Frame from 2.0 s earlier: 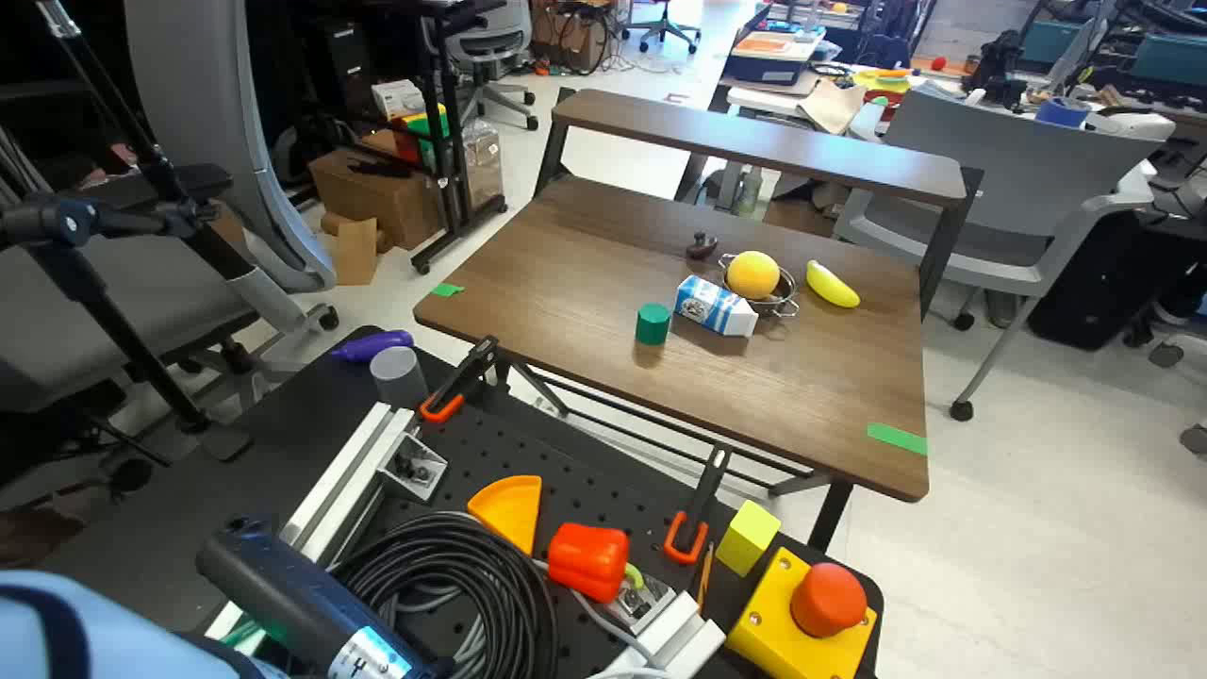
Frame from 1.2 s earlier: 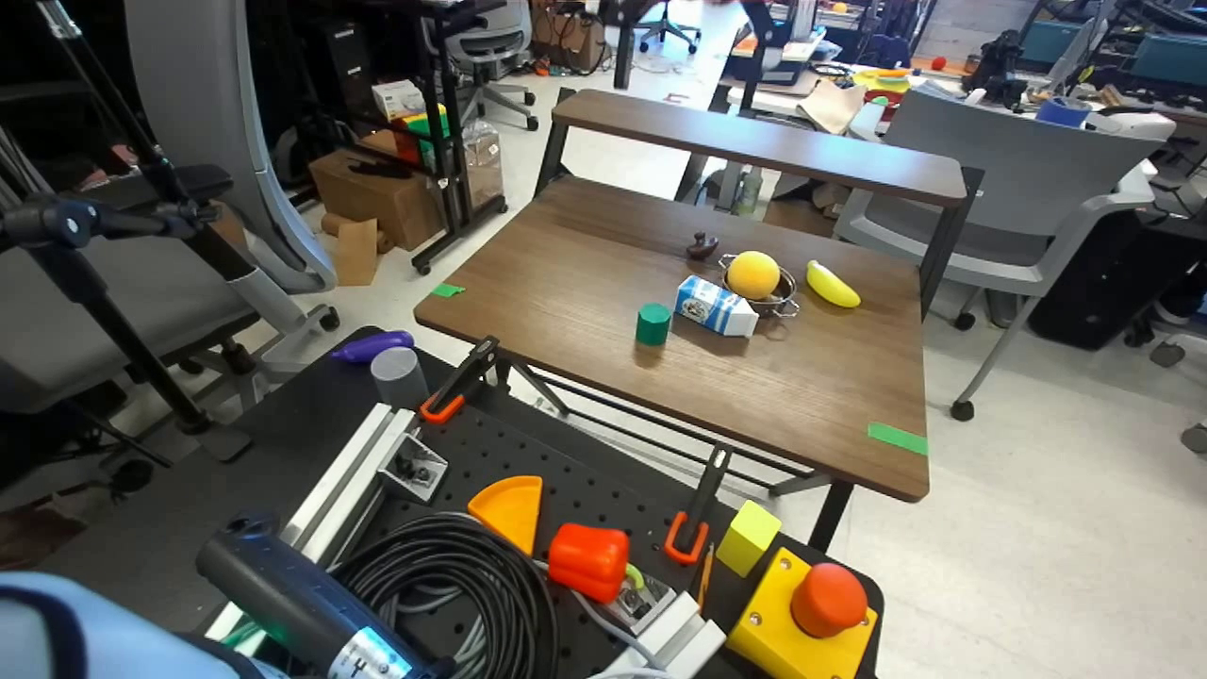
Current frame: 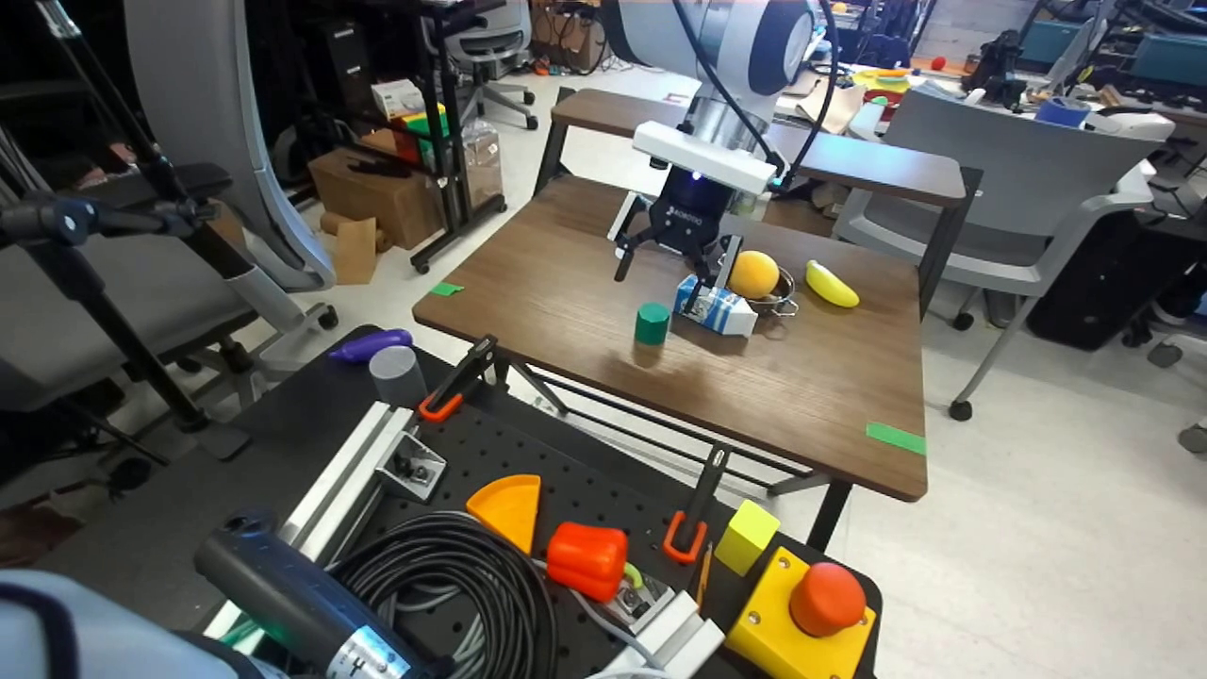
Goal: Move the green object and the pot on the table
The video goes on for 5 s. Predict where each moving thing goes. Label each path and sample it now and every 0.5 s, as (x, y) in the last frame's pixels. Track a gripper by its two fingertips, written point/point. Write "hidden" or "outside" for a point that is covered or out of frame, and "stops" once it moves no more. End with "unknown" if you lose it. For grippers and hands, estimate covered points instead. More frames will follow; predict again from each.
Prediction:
green cylinder: (653, 323) (652, 322) (639, 315) (633, 274) (627, 233) (626, 232) (628, 258) stops
gripper: (686, 313)/(623, 284) (669, 333)/(611, 304) (652, 331)/(625, 317) (653, 310)/(628, 298) (637, 252)/(613, 243) (638, 230)/(615, 221) (638, 269)/(616, 261) (650, 275)/(609, 260) (659, 260)/(610, 241) (681, 236)/(632, 218) (724, 223)/(678, 205)

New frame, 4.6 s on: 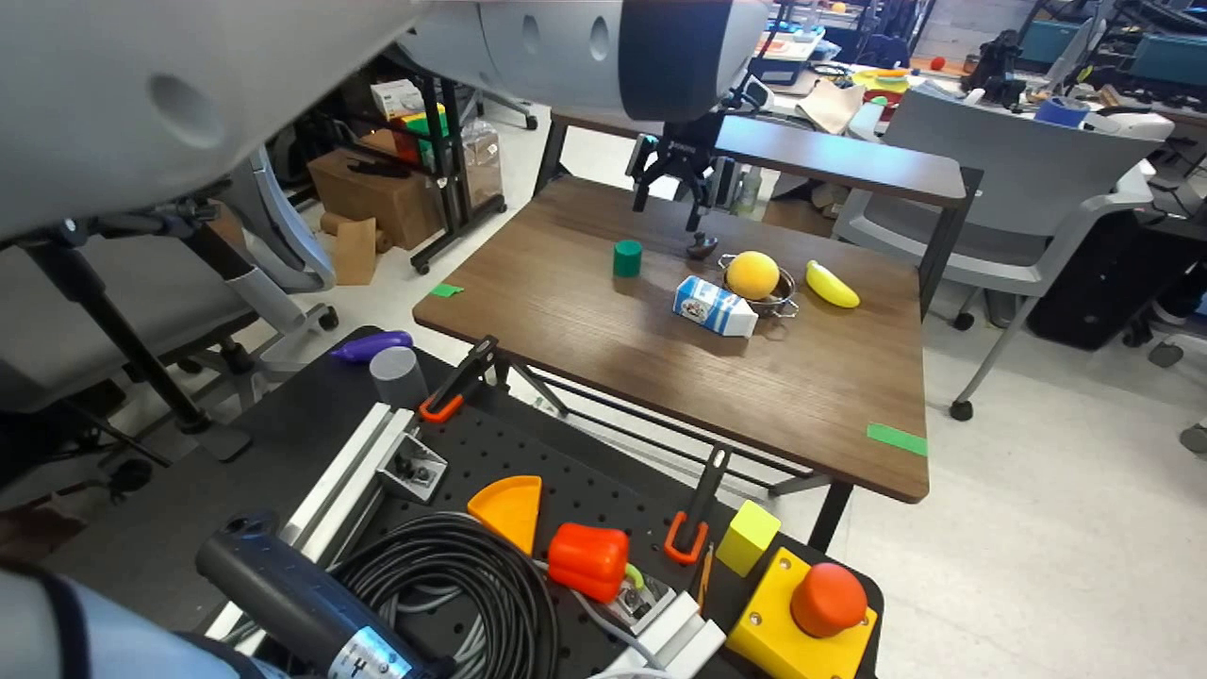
small steel pot: (758, 289) (758, 289) (758, 289) (758, 288) (756, 287) (759, 285) (762, 278) (740, 267) (696, 256) (644, 257) (613, 270)
yellow-orange round toy: (752, 274) (752, 274) (752, 274) (752, 273) (747, 268) (748, 262) (747, 250) (724, 238) (676, 228) (620, 229) (590, 244)
gripper: (688, 232)/(640, 214) (732, 222)/(687, 204) (760, 246)/(720, 224) (770, 281)/(736, 254) (753, 295)/(730, 268) (744, 287)/(733, 273) (744, 272)/(737, 262) (724, 264)/(715, 254) (672, 252)/(660, 244) (619, 263)/(604, 258) (594, 275)/(577, 272)

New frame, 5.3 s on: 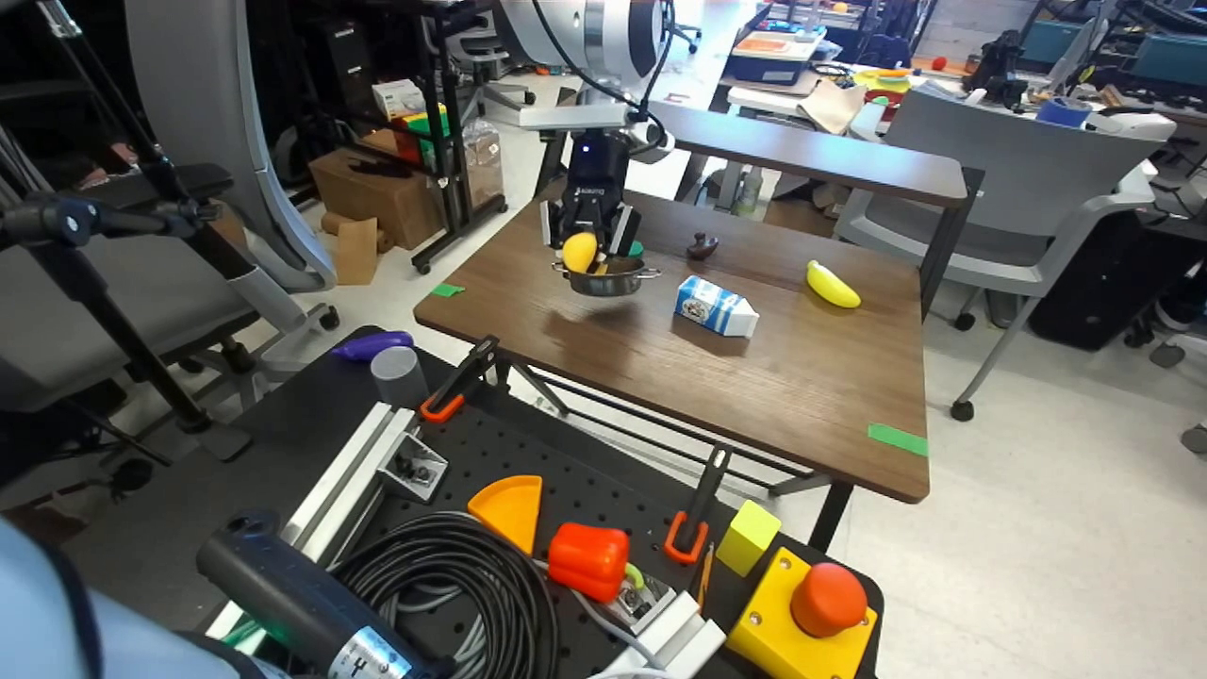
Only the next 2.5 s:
gripper: (587, 283)/(570, 281) (583, 304)/(566, 302) (593, 296)/(575, 294) (610, 292)/(568, 289) (630, 275)/(571, 269) (655, 252)/(592, 245)

